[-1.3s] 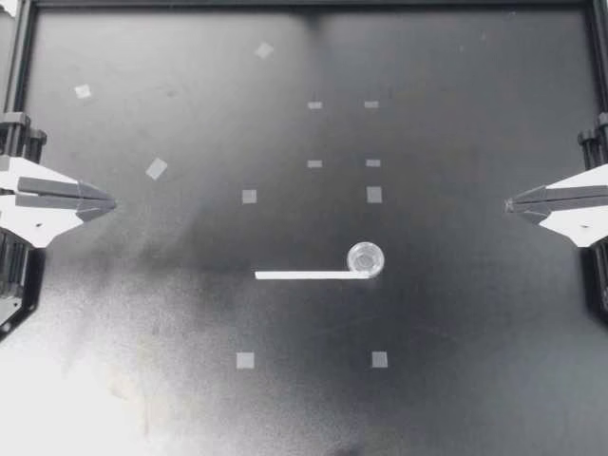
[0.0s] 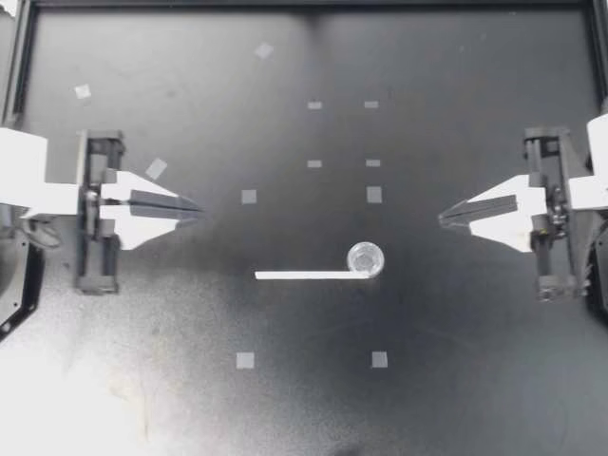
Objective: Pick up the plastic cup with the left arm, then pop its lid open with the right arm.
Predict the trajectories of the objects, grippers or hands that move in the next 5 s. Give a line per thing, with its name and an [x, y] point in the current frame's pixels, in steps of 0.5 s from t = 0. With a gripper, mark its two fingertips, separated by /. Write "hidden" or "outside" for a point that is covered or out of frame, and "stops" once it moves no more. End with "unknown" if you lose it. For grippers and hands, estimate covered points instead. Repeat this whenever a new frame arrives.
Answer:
robot's left gripper: [191, 209]/[191, 210] [235, 207]/[236, 239] [285, 218]/[287, 249] [305, 221]/[307, 266] [321, 226]/[324, 270] [335, 236]/[337, 280] [343, 238]/[345, 281] [351, 239]/[353, 282] [351, 238]/[353, 281] [354, 240]/[356, 282] [351, 251]/[352, 268]
robot's right gripper: [453, 213]/[453, 213] [428, 228]/[428, 228] [409, 240]/[409, 240] [394, 248]/[394, 248] [390, 253]/[390, 253] [386, 255]/[386, 255] [382, 256]/[382, 256] [381, 258]/[381, 258] [386, 260]/[386, 260] [385, 262]/[385, 262] [387, 257]/[387, 257]

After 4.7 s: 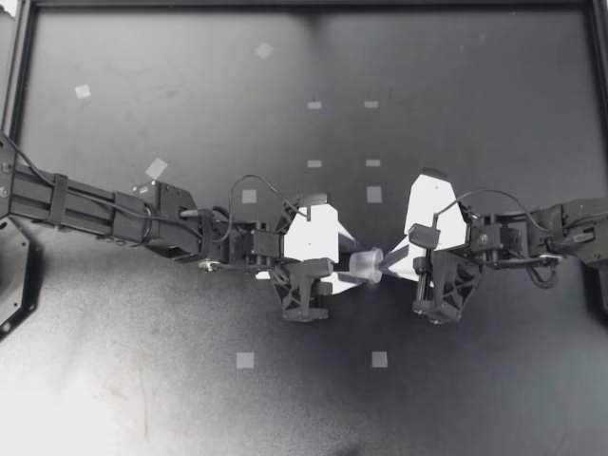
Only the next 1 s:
clear plastic cup with lid: [367, 265] [362, 242] [311, 215]
robot's left gripper: [355, 249]/[356, 274] [349, 233]/[350, 252] [302, 206]/[302, 227]
robot's right gripper: [385, 261]/[385, 261] [406, 244]/[407, 241] [436, 223]/[423, 199]

